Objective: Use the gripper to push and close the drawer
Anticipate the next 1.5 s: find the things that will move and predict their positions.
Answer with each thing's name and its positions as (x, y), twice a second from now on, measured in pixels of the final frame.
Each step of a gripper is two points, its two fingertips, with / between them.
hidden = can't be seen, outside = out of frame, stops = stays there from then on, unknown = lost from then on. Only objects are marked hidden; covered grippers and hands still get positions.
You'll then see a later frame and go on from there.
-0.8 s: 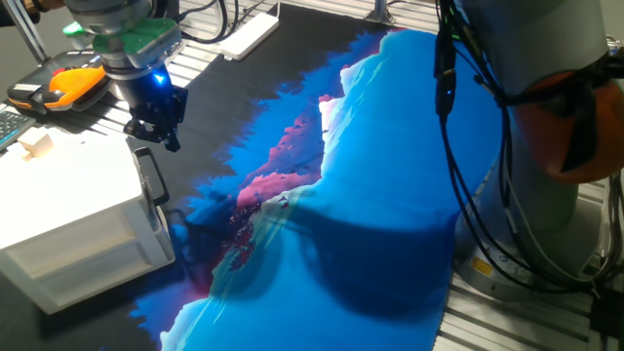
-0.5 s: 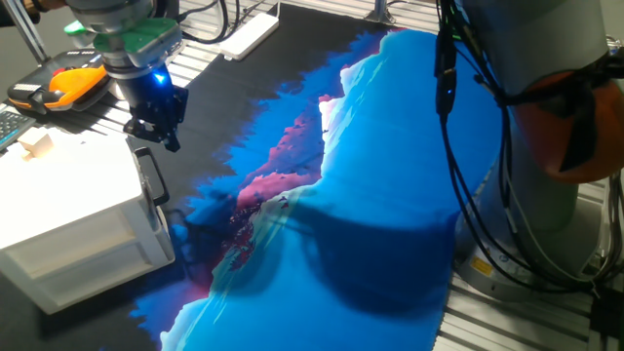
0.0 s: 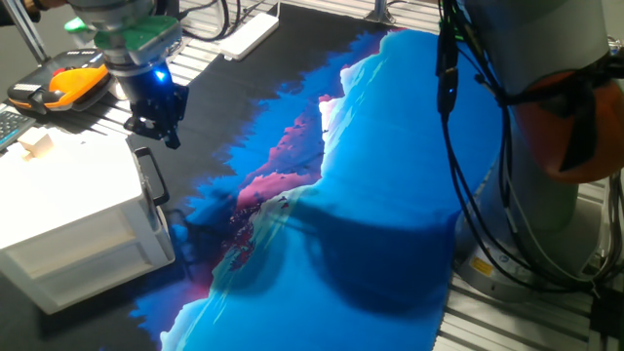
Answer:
gripper: (172, 143)/(172, 143) (172, 138)/(172, 138) (171, 121)/(171, 121) (170, 115)/(170, 115)

